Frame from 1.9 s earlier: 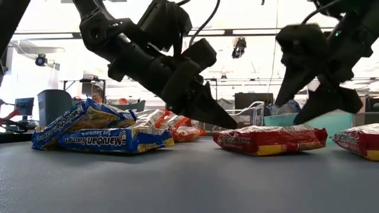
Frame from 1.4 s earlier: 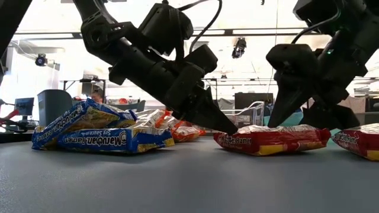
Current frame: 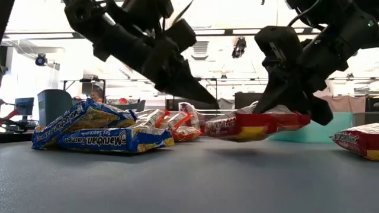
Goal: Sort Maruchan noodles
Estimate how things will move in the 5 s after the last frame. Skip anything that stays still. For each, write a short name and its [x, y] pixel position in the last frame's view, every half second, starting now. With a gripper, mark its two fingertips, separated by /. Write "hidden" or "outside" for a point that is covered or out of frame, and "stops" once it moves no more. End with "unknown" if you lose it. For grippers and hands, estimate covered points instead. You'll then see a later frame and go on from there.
dark red ramen packet: [256, 124] [243, 96] [230, 68] [220, 50] [221, 72] [222, 94] [224, 115] [232, 130] stops
robot's left gripper: [212, 97]/[212, 97] [185, 45]/[185, 45] [163, 34]/[162, 24] [166, 22]/[166, 12] [164, 30]/[166, 24] [162, 39]/[165, 35] [152, 31]/[155, 28] [146, 30]/[148, 26] [145, 35]/[148, 32] [146, 42]/[148, 39] [156, 62]/[156, 54]
robot's right gripper: [255, 118]/[256, 119] [230, 84]/[231, 84] [228, 44]/[229, 44] [224, 42]/[225, 42] [235, 79]/[235, 78] [222, 97]/[222, 96] [219, 107]/[221, 106] [211, 107]/[216, 105] [216, 100]/[217, 100] [197, 84]/[197, 84] [211, 67]/[211, 67]

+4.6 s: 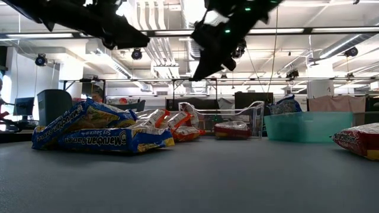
orange ramen packet: [145, 123] [145, 123] [145, 123] [145, 123] [145, 123] [142, 122] [141, 117] [146, 115] [151, 121] stops
robot's left gripper: [147, 47]/[149, 42] [157, 65]/[157, 58] [147, 98]/[140, 98] [150, 113]/[144, 115] [149, 120]/[142, 122] [146, 118]/[144, 118] [144, 104]/[144, 104] [145, 82]/[145, 82] [149, 90]/[147, 90] [154, 112]/[148, 115] [151, 119]/[145, 120]
robot's right gripper: [194, 80]/[194, 80] [216, 66]/[216, 66] [223, 47]/[223, 47] [231, 27]/[231, 27] [232, 28]/[232, 28] [232, 28]/[232, 28] [232, 29]/[232, 29] [232, 29]/[232, 29] stops

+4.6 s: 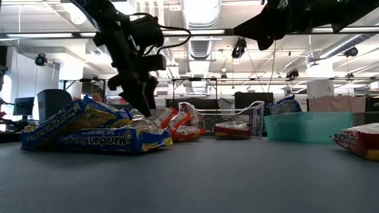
orange ramen packet: [151, 121] [150, 119] [149, 117] [149, 116] [153, 119] [157, 121] [157, 124] [156, 126] [157, 119] [162, 105] [175, 113]
robot's left gripper: [154, 115]/[148, 117] [150, 118]/[145, 119] [146, 111]/[146, 111] [148, 94]/[148, 94] [148, 79]/[148, 79] [159, 89]/[156, 88] [166, 113]/[161, 115] [164, 119]/[160, 119] [159, 115]/[159, 115] [160, 85]/[160, 85] [159, 66]/[159, 66]

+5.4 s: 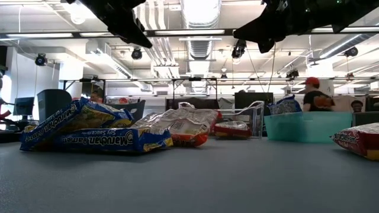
orange ramen packet: [185, 126] [185, 126] [185, 126] [185, 126] [182, 125] [178, 120] [175, 96] [170, 85] [167, 81] [158, 77] [119, 68]
robot's left gripper: [150, 47]/[150, 47] [149, 81]/[149, 81] [154, 110]/[154, 110] [153, 117]/[153, 117] [154, 116]/[154, 116] [158, 65]/[158, 65] [149, 69]/[145, 60] [156, 82]/[151, 70] [162, 79]/[160, 75] [155, 71]/[154, 68] [112, 56]/[113, 58]
robot's right gripper: [233, 35]/[233, 35] [227, 67]/[227, 67] [212, 89]/[216, 93] [206, 110]/[222, 116] [186, 120]/[198, 126] [191, 111]/[193, 112] [192, 83]/[193, 83] [185, 74]/[186, 74] [185, 75]/[188, 76] [195, 58]/[200, 60] [213, 36]/[218, 40]

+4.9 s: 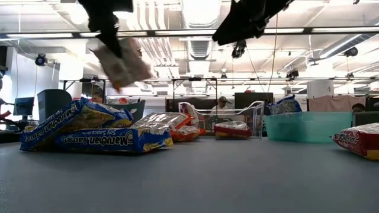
orange ramen packet: [122, 63] [106, 91] [107, 99] [109, 106] [109, 107] [109, 108] [107, 108] [110, 114] stops
robot's left gripper: [120, 55]/[120, 57] [106, 80]/[107, 83] [108, 96]/[109, 100] [109, 99]/[110, 104] [109, 97]/[111, 106] [103, 95]/[104, 105] [101, 90]/[102, 99] [110, 71]/[114, 77] [114, 87]/[114, 90] [106, 109]/[107, 109] [121, 111]/[121, 111]
robot's right gripper: [213, 40]/[218, 44] [212, 35]/[217, 40] [212, 40]/[217, 45] [210, 45]/[216, 50] [210, 44]/[215, 49] [210, 44]/[215, 49] [210, 44]/[215, 49] [210, 44]/[215, 49] [209, 44]/[215, 50] [207, 55]/[213, 59] [207, 56]/[213, 60]

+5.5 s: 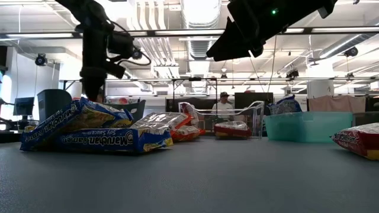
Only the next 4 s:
robot's left gripper: [92, 107]/[92, 107] [80, 115]/[80, 115] [90, 119]/[90, 119] [93, 114]/[93, 114] [95, 117]/[95, 117] [90, 118]/[90, 118] [103, 115]/[103, 115] [118, 90]/[118, 90] [144, 48]/[144, 48]
robot's right gripper: [207, 56]/[213, 60] [207, 56]/[213, 60] [207, 56]/[213, 60] [207, 56]/[213, 60] [207, 56]/[213, 60] [207, 56]/[213, 60] [207, 56]/[213, 60] [204, 48]/[211, 55] [222, 40]/[232, 55]

